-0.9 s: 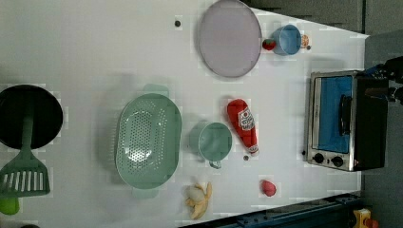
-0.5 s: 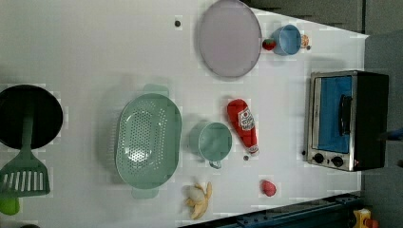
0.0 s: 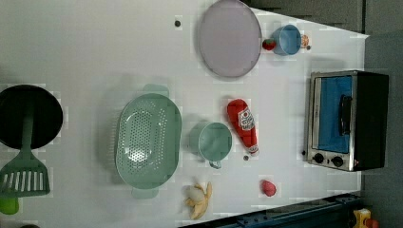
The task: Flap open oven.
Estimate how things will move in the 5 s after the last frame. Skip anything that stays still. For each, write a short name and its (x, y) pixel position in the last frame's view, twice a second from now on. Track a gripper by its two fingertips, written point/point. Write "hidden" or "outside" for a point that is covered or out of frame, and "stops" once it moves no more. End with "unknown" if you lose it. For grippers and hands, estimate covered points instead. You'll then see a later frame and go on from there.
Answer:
oven door with blue panel: (335, 115) (335, 115) (335, 115) (335, 115) (335, 115) (335, 115) (335, 115) (334, 115) (326, 114) (318, 114) (309, 114)
robot gripper: outside outside (380, 126)/(377, 124) (371, 129)/(369, 128) (366, 122)/(365, 122) (357, 121)/(356, 120) (349, 120)/(347, 118) (345, 118)/(344, 117) (325, 116)/(327, 115) (306, 114)/(310, 114) (287, 113)/(293, 113)

